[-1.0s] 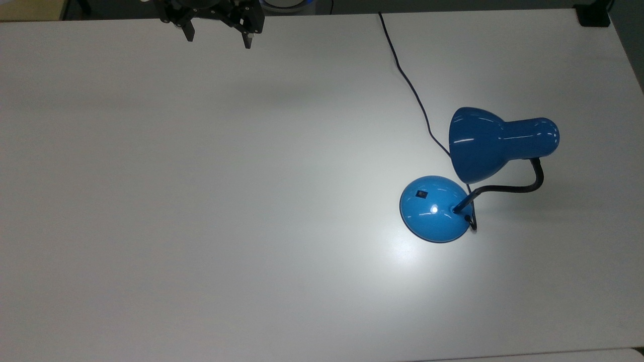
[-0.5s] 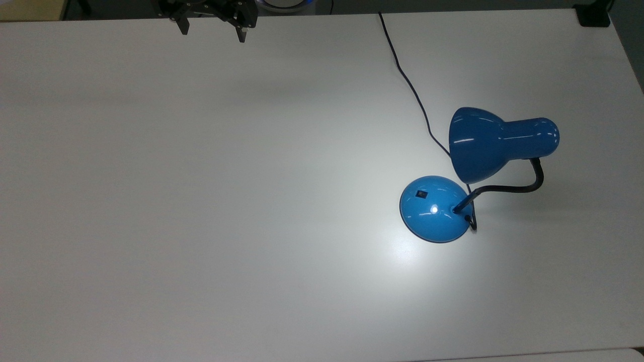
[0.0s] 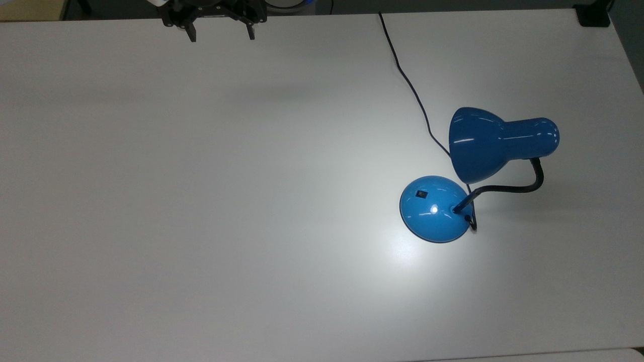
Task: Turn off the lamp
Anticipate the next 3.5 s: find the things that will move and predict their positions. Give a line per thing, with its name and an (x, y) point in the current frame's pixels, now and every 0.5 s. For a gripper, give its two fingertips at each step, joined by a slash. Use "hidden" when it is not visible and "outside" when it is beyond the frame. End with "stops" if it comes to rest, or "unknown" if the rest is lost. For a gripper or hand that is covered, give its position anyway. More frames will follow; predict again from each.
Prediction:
black robot gripper: (194, 41)/(253, 39) (256, 63)/(275, 56) (328, 128)/(336, 124) (381, 166)/(385, 164) (408, 185)/(412, 183) (419, 196)/(423, 194) (424, 199)/(428, 197) (406, 185)/(410, 183)

